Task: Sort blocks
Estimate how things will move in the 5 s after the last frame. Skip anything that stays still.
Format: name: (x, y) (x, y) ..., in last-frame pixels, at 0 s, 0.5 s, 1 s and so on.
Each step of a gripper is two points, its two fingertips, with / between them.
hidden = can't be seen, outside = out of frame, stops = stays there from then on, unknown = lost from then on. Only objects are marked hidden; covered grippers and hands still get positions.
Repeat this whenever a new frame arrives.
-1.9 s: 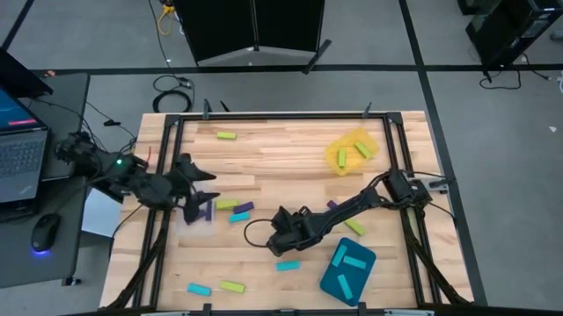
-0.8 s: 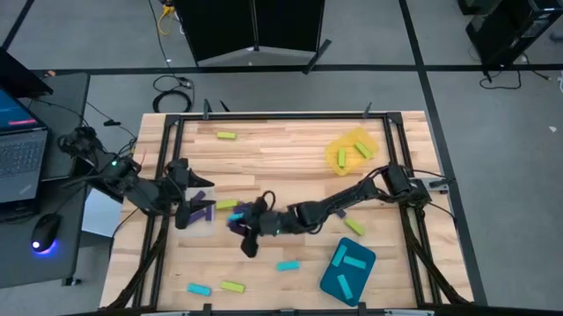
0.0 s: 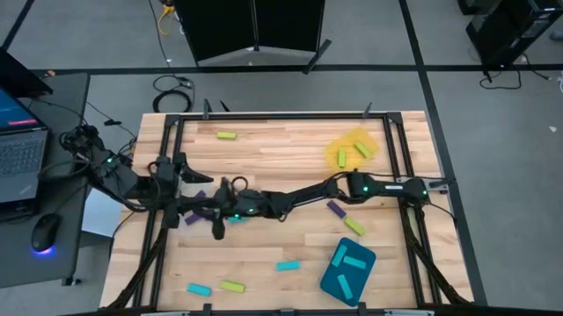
purple block: (201, 214) (195, 221) (195, 228) hidden (195, 228) stops
lime green block: (232, 287) (232, 287) (232, 287) (232, 287) (232, 287) hidden hidden hidden hidden (333, 142) (341, 142)
robot's left gripper: (213, 179)/(212, 198) (213, 178)/(212, 197) (214, 179)/(213, 198) (227, 205)/(227, 221) (241, 259)/(237, 276) (238, 278)/(234, 299) (237, 275)/(236, 291) (240, 273)/(240, 280) (277, 221)/(276, 227) (326, 157)/(328, 163) (343, 135)/(346, 139)
robot's right gripper: (193, 210)/(195, 204) (190, 215)/(193, 199) (197, 205)/(201, 187) (266, 187)/(272, 172) (317, 175)/(325, 160) (319, 178)/(328, 163) (319, 180)/(328, 165) (320, 181)/(329, 165) (326, 176)/(336, 160) (341, 175)/(355, 156) (343, 175)/(357, 155)

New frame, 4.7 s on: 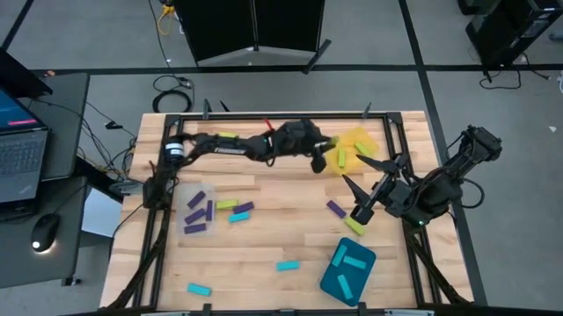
lime green block: (333, 142) (347, 142) (354, 155) stops
robot's left gripper: (333, 140)/(335, 146) (347, 139)/(350, 144) (340, 129)/(346, 141) (299, 120)/(303, 128) (256, 124)/(259, 132) (252, 128)/(255, 135) (251, 129)/(254, 137) (251, 130)/(254, 138) (246, 132)/(249, 140) (244, 140)/(246, 148) (245, 143)/(247, 151)
robot's right gripper: (343, 175)/(356, 155) (343, 175)/(357, 155) (344, 174)/(358, 155) (337, 180)/(352, 165) (283, 222)/(288, 205) (293, 246)/(292, 231) (286, 268)/(283, 251) (286, 275)/(284, 261) (284, 254)/(282, 247) (346, 267)/(344, 259) (340, 271)/(340, 249)

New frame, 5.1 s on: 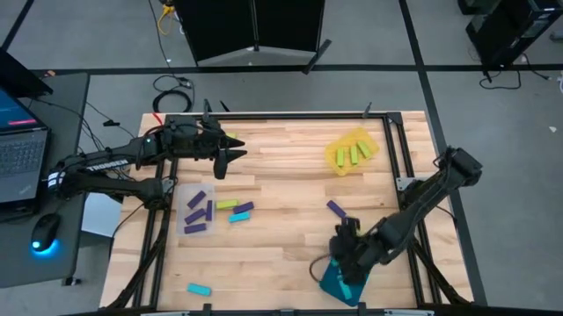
lime green block: (226, 135) (226, 135) hidden (226, 135) (226, 135) (233, 135) (269, 137) (304, 138) (333, 142) (338, 157) (337, 163)
robot's left gripper: (245, 143)/(247, 151) (245, 143)/(247, 151) (232, 135)/(237, 142) (231, 128)/(233, 139) (227, 128)/(229, 139) (228, 138)/(228, 144) (234, 139)/(234, 143) (303, 142)/(303, 147) (335, 138)/(337, 142) (340, 142)/(344, 149) (316, 117)/(318, 122)
robot's right gripper: (336, 266)/(335, 242) (322, 216)/(331, 199) (307, 206)/(315, 189) (308, 209)/(315, 192) (309, 212)/(315, 195) (309, 211)/(315, 194) (318, 210)/(322, 192) (335, 203)/(339, 182) (329, 209)/(333, 188) (327, 210)/(331, 189) (323, 213)/(327, 193)

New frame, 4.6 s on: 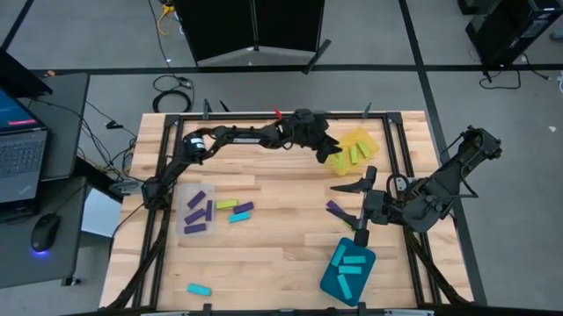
robot's left gripper: (339, 141)/(342, 148) (302, 113)/(303, 117) (233, 124)/(234, 127) (222, 137)/(223, 140) (221, 145)/(222, 148) (218, 183)/(218, 185) (211, 232)/(211, 235) (194, 272)/(192, 282) (210, 273)/(208, 285) (218, 268)/(217, 280) (222, 261)/(221, 273)
robot's right gripper: (327, 210)/(331, 189) (313, 217)/(317, 197) (250, 253)/(250, 235) (209, 285)/(209, 267) (211, 296)/(210, 276) (208, 293)/(206, 273) (236, 277)/(237, 260) (267, 255)/(272, 239) (270, 219)/(274, 205) (325, 212)/(333, 198) (332, 216)/(341, 204)

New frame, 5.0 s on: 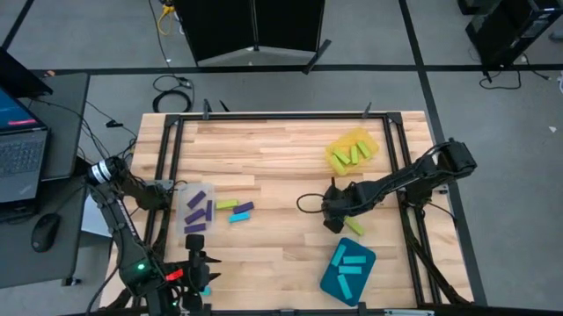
purple block: hidden hidden (282, 204) (220, 216) (198, 214) (198, 211) (196, 211) (196, 211) hidden hidden hidden
turquoise block: (199, 290) (199, 290) (199, 290) (199, 290) (199, 290) hidden hidden (281, 262) hidden hidden hidden
robot's left gripper: (222, 261)/(221, 273) (221, 262)/(220, 274) (209, 267)/(208, 279) (194, 277)/(192, 292) (198, 285)/(196, 299) (199, 287)/(197, 301) (207, 283)/(207, 290) (280, 259)/(280, 265) (328, 264)/(327, 271) (345, 275)/(343, 282) (343, 265)/(339, 282)
robot's right gripper: (332, 216)/(341, 204) (332, 212)/(335, 207) (279, 208)/(281, 202) (216, 217)/(217, 210) (193, 215)/(195, 209) (189, 219)/(191, 196) (210, 222)/(210, 193) (267, 234)/(271, 203) (288, 243)/(294, 213) (289, 240)/(296, 211) (286, 235)/(292, 207)

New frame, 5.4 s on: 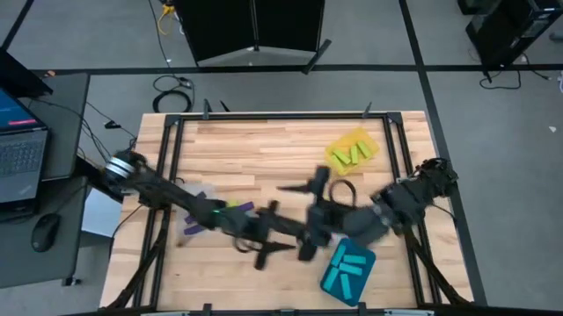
purple block: (244, 207) (244, 207) (244, 207) (244, 207) (244, 207) (244, 207) (244, 207) (243, 206) (222, 207) (201, 207) (203, 219)
robot's left gripper: (300, 236)/(298, 249) (250, 205)/(251, 216) (235, 186)/(236, 198) (226, 175)/(229, 185) (225, 174)/(229, 184) (226, 175)/(229, 185) (226, 176)/(229, 186) (226, 175)/(229, 186) (221, 170)/(224, 180) stops
robot's right gripper: (273, 214)/(278, 188) (249, 191)/(249, 170) (254, 195)/(254, 179) (243, 219)/(242, 203) (227, 216)/(227, 201) (239, 211)/(238, 197) (249, 213)/(246, 199) (248, 209)/(247, 203) (226, 210)/(226, 203) (197, 212)/(198, 205) (195, 209)/(197, 189)

